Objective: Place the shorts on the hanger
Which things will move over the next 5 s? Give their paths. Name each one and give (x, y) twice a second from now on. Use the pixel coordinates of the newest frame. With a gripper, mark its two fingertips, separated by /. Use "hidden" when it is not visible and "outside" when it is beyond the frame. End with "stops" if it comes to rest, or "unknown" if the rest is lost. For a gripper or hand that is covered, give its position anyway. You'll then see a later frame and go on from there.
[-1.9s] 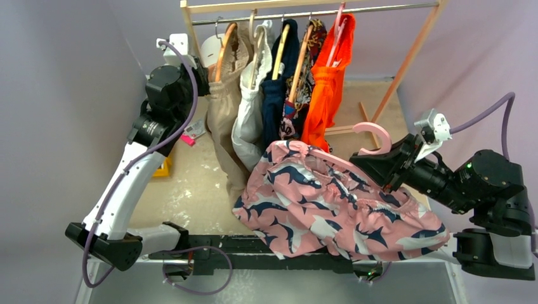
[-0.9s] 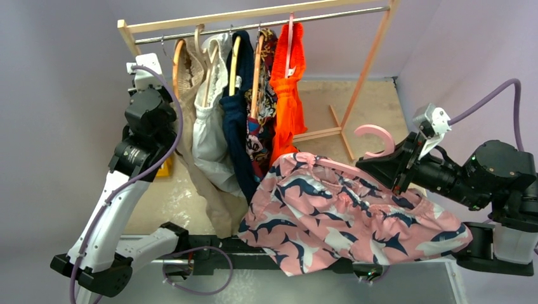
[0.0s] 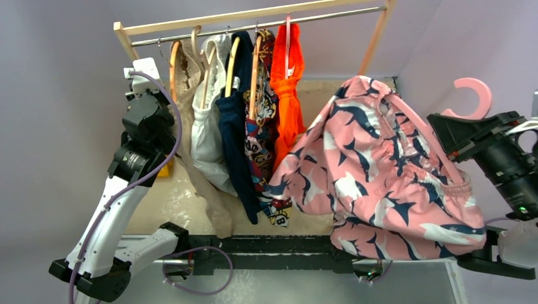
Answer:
pink shark-print shorts: (383, 173) (355, 168) (338, 164) (346, 116) (343, 111) (336, 119) (332, 125) (331, 128) (330, 129) (327, 120) (326, 107)
pink plastic hanger: (427, 130) (352, 119) (343, 109) (362, 59) (358, 55) (347, 65) (341, 72) (340, 78) (339, 83) (340, 73) (341, 57)
robot's left gripper: (149, 89)/(151, 88) (144, 90)/(156, 88) (129, 98)/(156, 90) (105, 130)/(130, 116) (109, 130)/(133, 116) (115, 128)/(140, 116) (120, 134)/(144, 120) (119, 144)/(141, 127) (118, 156)/(142, 139) stops
robot's right gripper: (427, 113)/(428, 113) (354, 110)/(355, 110) (342, 92)/(343, 92) (358, 54)/(359, 54) (353, 70)/(354, 70) (348, 58)/(349, 58) (342, 56)/(343, 56) (346, 62)/(346, 62) (340, 68)/(340, 68) (342, 61)/(342, 60) (345, 41)/(346, 41)

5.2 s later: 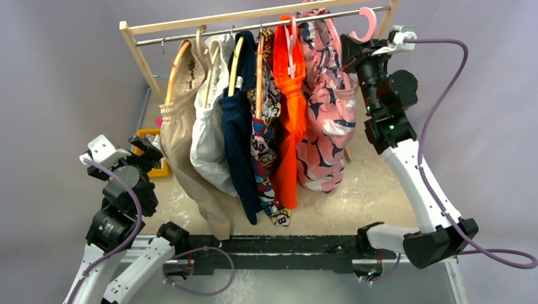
pink shark-print shorts: (325, 101) (324, 93) (322, 91) (320, 91) (318, 91) (316, 91) (322, 97) (327, 103) (330, 105) (333, 108) (335, 110)
pink plastic hanger: (340, 50) (338, 43) (336, 41) (332, 41) (329, 41) (326, 40) (333, 41) (340, 42) (342, 43) stops
robot's right gripper: (345, 35)/(346, 35) (343, 29)/(343, 29) (343, 27)/(344, 27) (337, 28)/(337, 29) (333, 28)/(334, 28) (330, 27)/(331, 27) (332, 26)/(332, 26) (343, 29)/(343, 29) stops

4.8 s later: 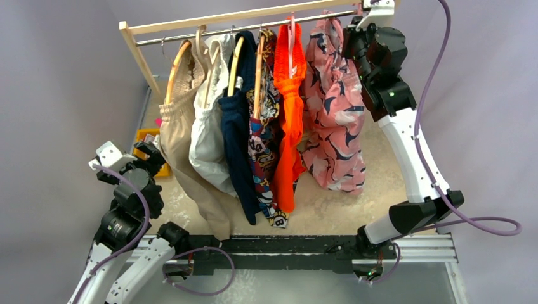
robot's left gripper: (127, 158)/(148, 142) (127, 158)/(149, 142) (128, 158)/(150, 142) (129, 158)/(150, 142) (130, 157)/(151, 142) (130, 157)/(151, 142) (124, 159)/(146, 143) (109, 175)/(129, 153) (130, 168)/(154, 149) (106, 167)/(132, 145) (75, 118)/(101, 91)
robot's right gripper: (348, 29)/(348, 29) (342, 35)/(343, 35) (337, 42)/(350, 40) (345, 63)/(359, 61) (342, 65)/(348, 64) (352, 64)/(353, 64) (347, 68)/(365, 67) (366, 95)/(395, 97) (377, 105)/(404, 117) (378, 103)/(407, 107) (387, 60)/(417, 71)

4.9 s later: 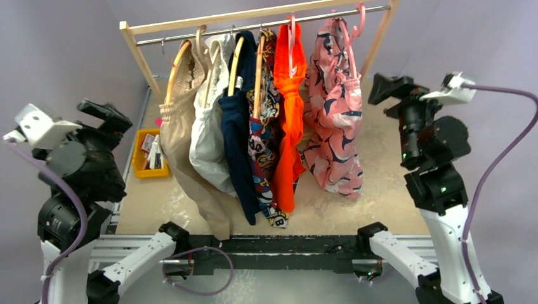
robot's left gripper: (82, 127)/(108, 102) (61, 69)/(84, 40) (87, 68)/(113, 44) (67, 111)/(92, 86) (76, 117)/(104, 92) (77, 117)/(105, 92) (89, 122)/(118, 98) (78, 133)/(104, 108) stops
robot's right gripper: (380, 74)/(410, 84) outside (373, 22)/(403, 28) (406, 56)/(439, 60) (379, 70)/(413, 72) (381, 72)/(415, 74) (367, 85)/(397, 85) stops

